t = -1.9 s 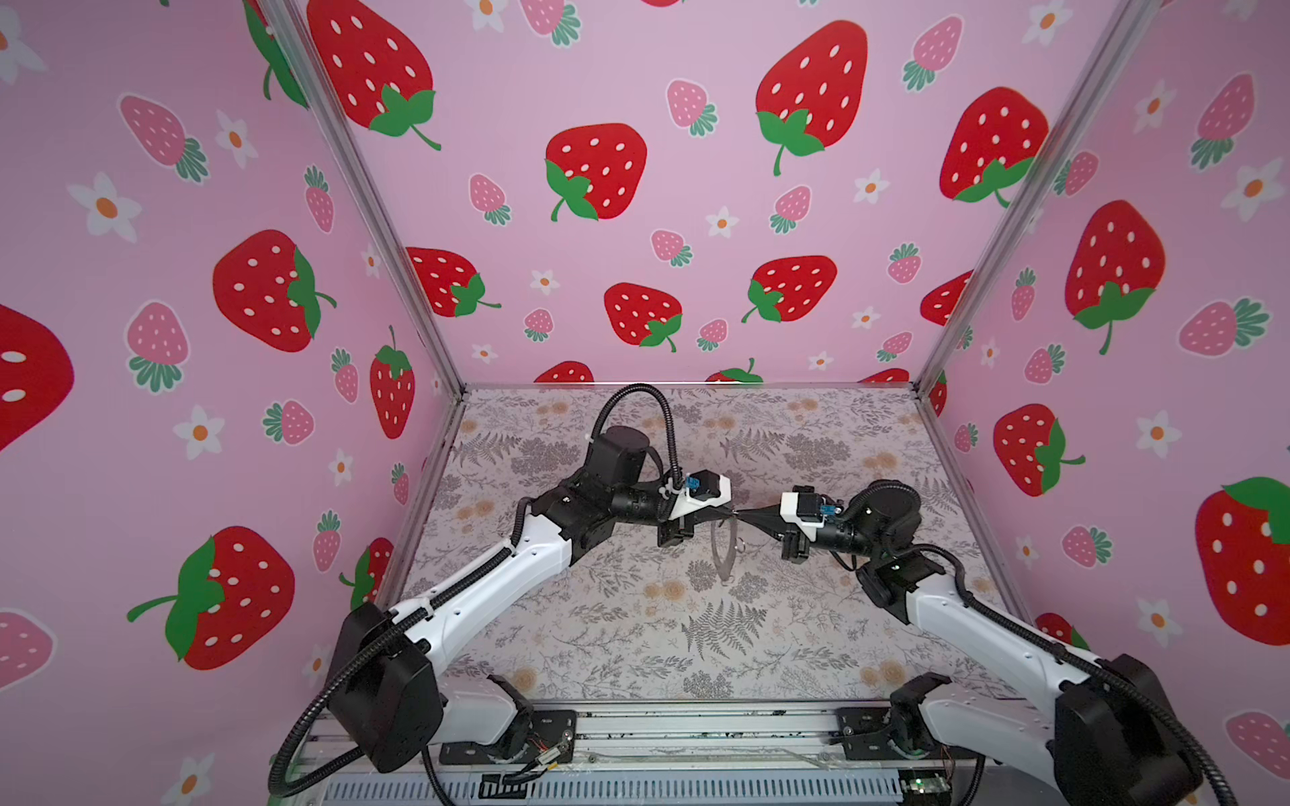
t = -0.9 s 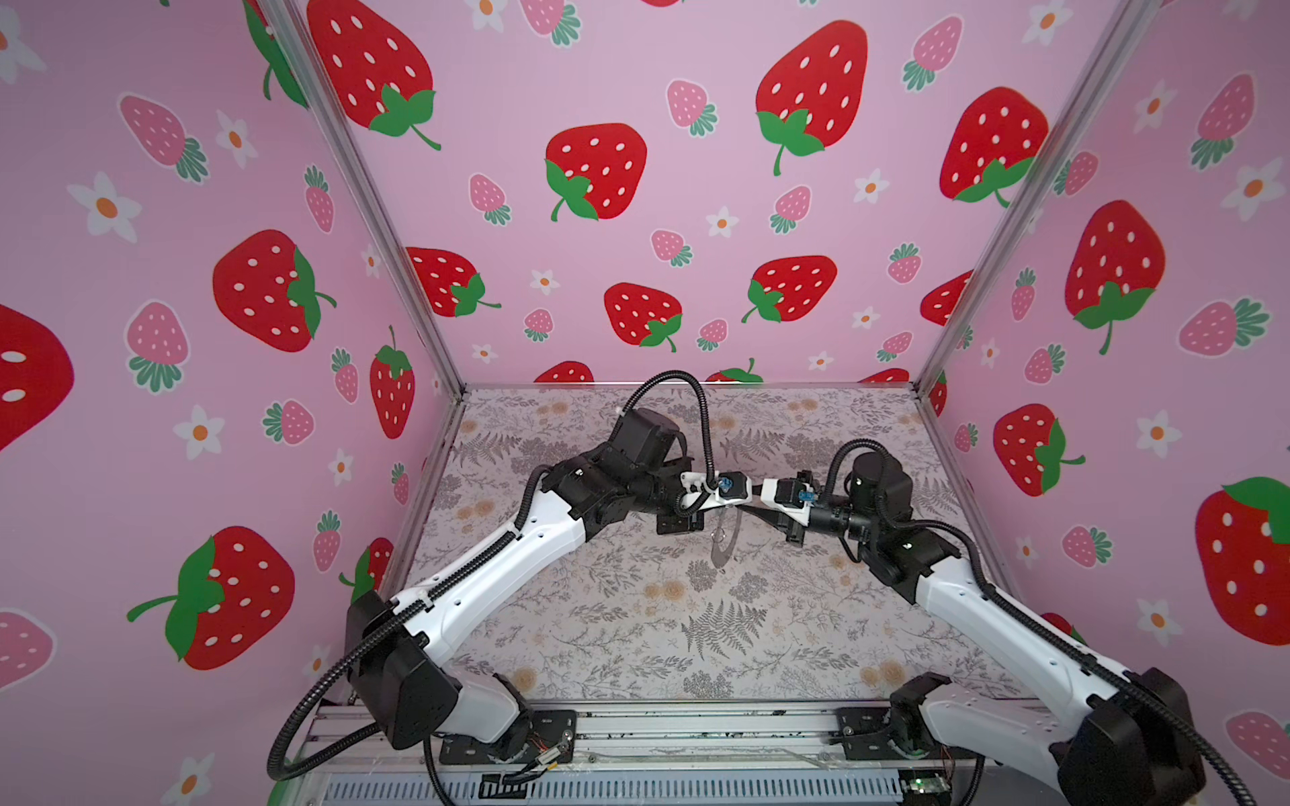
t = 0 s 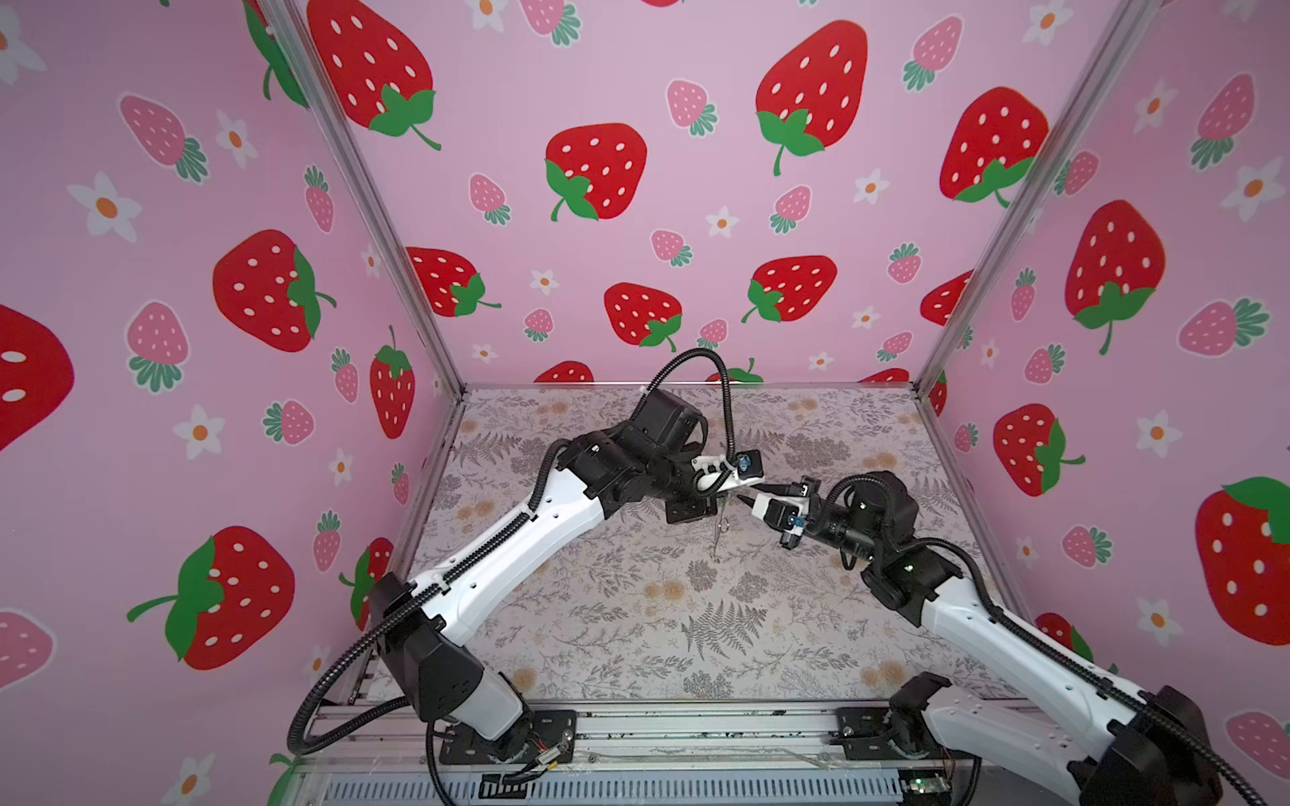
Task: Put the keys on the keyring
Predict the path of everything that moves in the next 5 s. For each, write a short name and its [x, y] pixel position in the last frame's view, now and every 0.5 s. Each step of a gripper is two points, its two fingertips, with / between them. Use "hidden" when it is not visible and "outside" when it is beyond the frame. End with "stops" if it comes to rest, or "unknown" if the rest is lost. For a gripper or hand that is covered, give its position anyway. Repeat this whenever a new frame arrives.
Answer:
robot's left gripper: [725, 494]/[725, 494] [729, 497]/[729, 497] [730, 495]/[730, 495] [729, 495]/[729, 495] [694, 471]/[701, 499] [711, 493]/[714, 517] [719, 513]/[720, 519] [720, 514]/[720, 528] [717, 520]/[717, 521] [722, 521]/[722, 521] [729, 512]/[730, 519]
robot's right gripper: [738, 496]/[742, 484] [734, 499]/[737, 489] [736, 493]/[738, 487] [736, 491]/[736, 491] [733, 503]/[733, 502] [728, 513]/[728, 512] [727, 514]/[727, 514] [728, 515]/[728, 515] [728, 514]/[728, 514] [733, 507]/[733, 507] [735, 505]/[735, 505]

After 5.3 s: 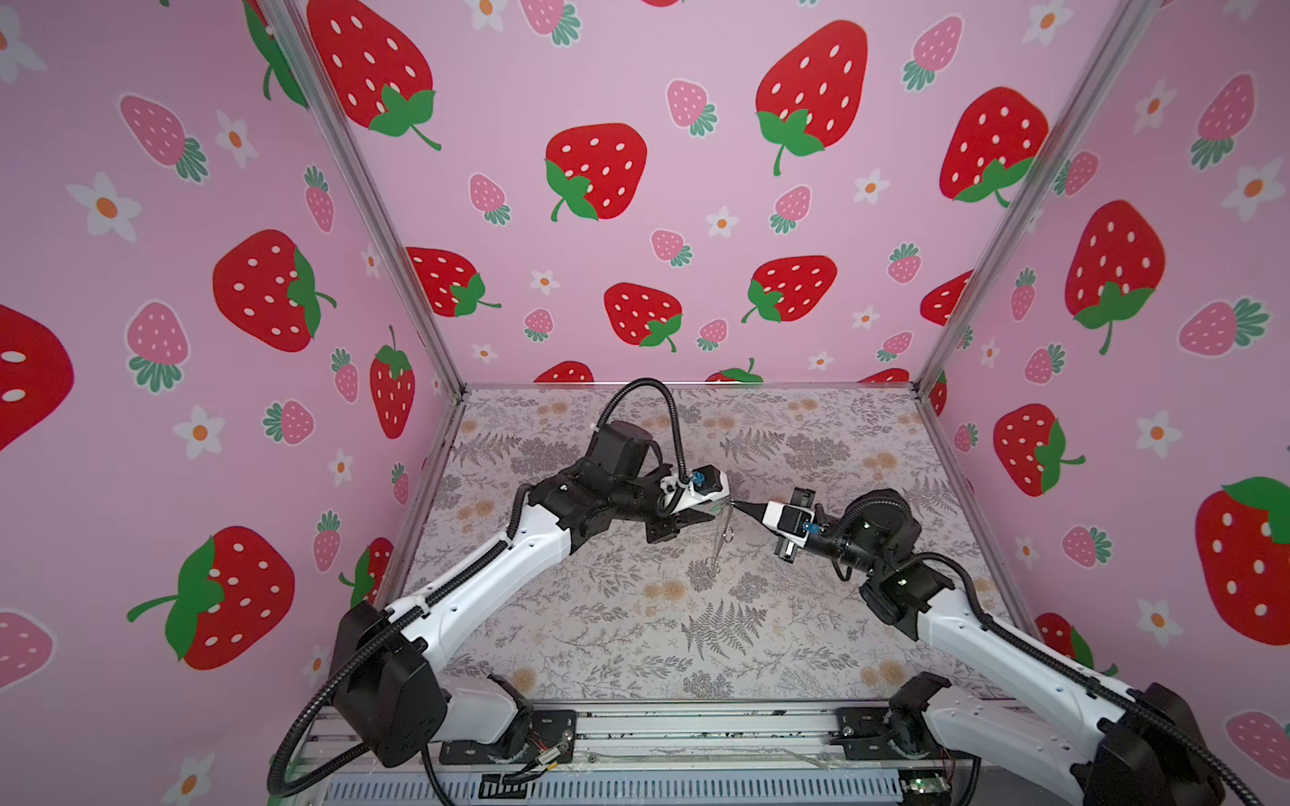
large flat metal keyring: [724, 532] [726, 536] [730, 534] [730, 528] [730, 522] [730, 516] [736, 516] [742, 516] stops
robot's left gripper: [710, 502]/[711, 517] [714, 500]/[714, 515] [722, 504]/[722, 515] [727, 511]/[727, 511] [732, 500]/[732, 500] [739, 486]/[739, 486] [742, 488]/[742, 488] stops
robot's right gripper: [736, 503]/[736, 503] [735, 507]/[735, 507] [734, 509]/[734, 509] [733, 511]/[733, 511] [745, 501]/[752, 486] [755, 488]/[761, 477] [752, 492]/[757, 482] stops

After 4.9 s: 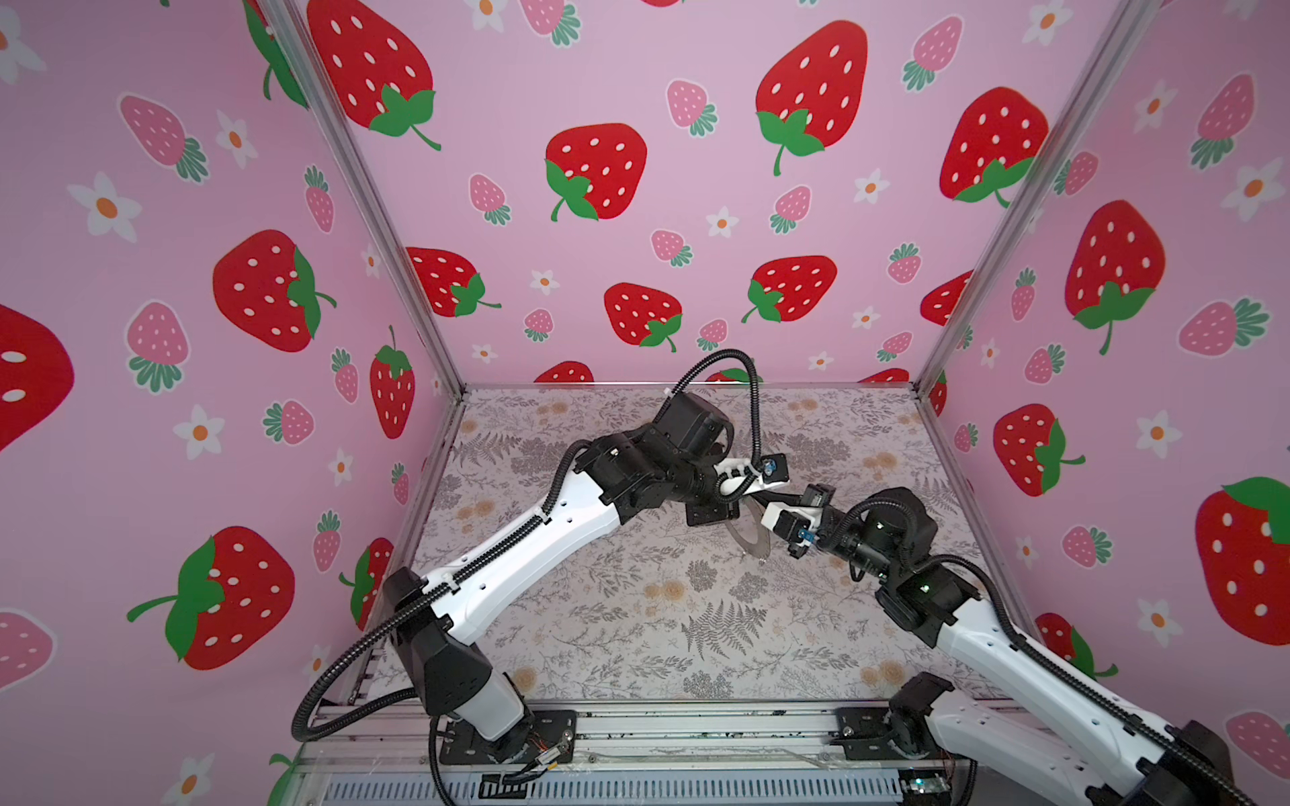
robot's left gripper: [746, 495]/[746, 495] [742, 496]/[742, 496] [741, 496]/[741, 496] [742, 485]/[744, 504] [718, 474]/[724, 502] [731, 488]/[735, 507] [734, 495]/[734, 495] [741, 501]/[741, 502] [723, 488]/[725, 501] [736, 486]/[738, 499] [740, 493]/[740, 496]

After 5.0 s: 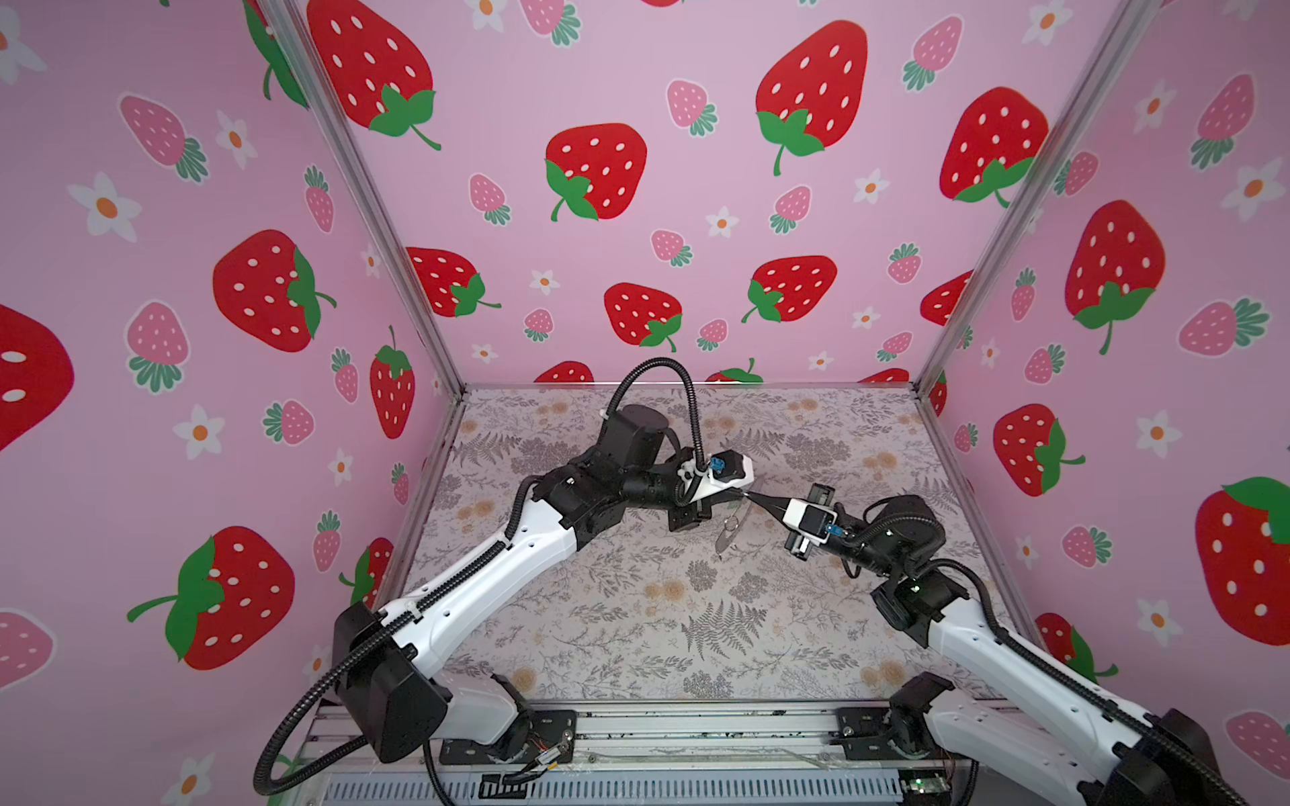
robot's left gripper: [740, 493]/[740, 496] [745, 490]/[745, 490] [744, 481]/[744, 481] [747, 485]/[747, 485] [748, 490]/[748, 490] [748, 489]/[748, 489] [748, 487]/[748, 487] [732, 464]/[737, 485] [736, 477]/[741, 498] [742, 478]/[745, 488] [750, 485]/[751, 486]
robot's right gripper: [749, 494]/[749, 494] [754, 489]/[759, 479] stops

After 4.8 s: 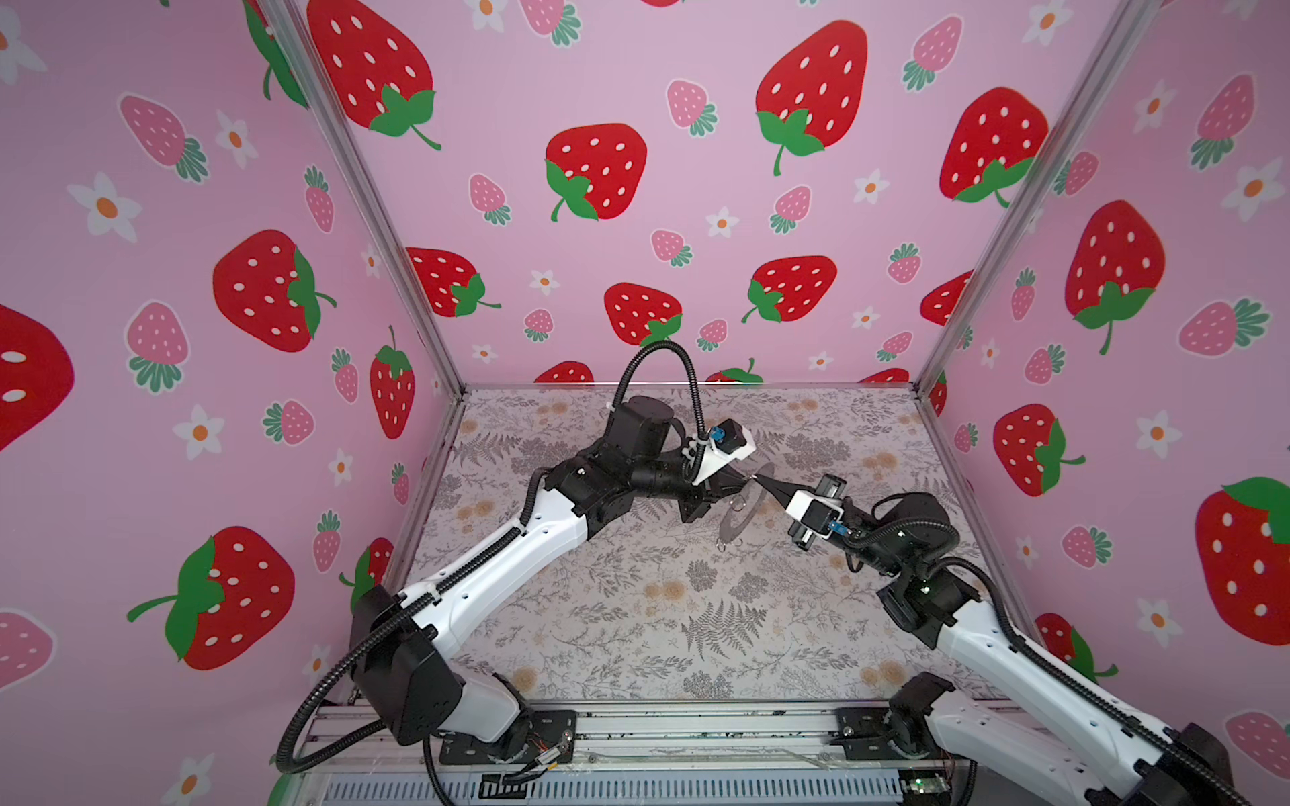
large flat metal keyring: [746, 504] [746, 505] [752, 509] [749, 513] [744, 515] [740, 515] [761, 514] [776, 521] [730, 532] [712, 534] [712, 534]
robot's left gripper: [747, 482]/[748, 485] [751, 487]/[751, 488] [741, 487]/[741, 488] [735, 490]/[735, 491] [731, 487]/[731, 488] [726, 491]/[726, 492] [760, 505]/[760, 506] [752, 502]/[752, 503] [688, 517]/[688, 518] [658, 540]/[658, 541] [614, 495]/[645, 527]
robot's right gripper: [757, 476]/[757, 476] [759, 478]/[759, 478] [763, 478]/[763, 478] [755, 483]/[755, 483] [752, 487]/[752, 487] [747, 502]/[751, 492] [823, 489]/[844, 477] [847, 477]/[869, 467] [844, 485]/[864, 475] [841, 490]/[861, 480] [834, 491]/[857, 480]

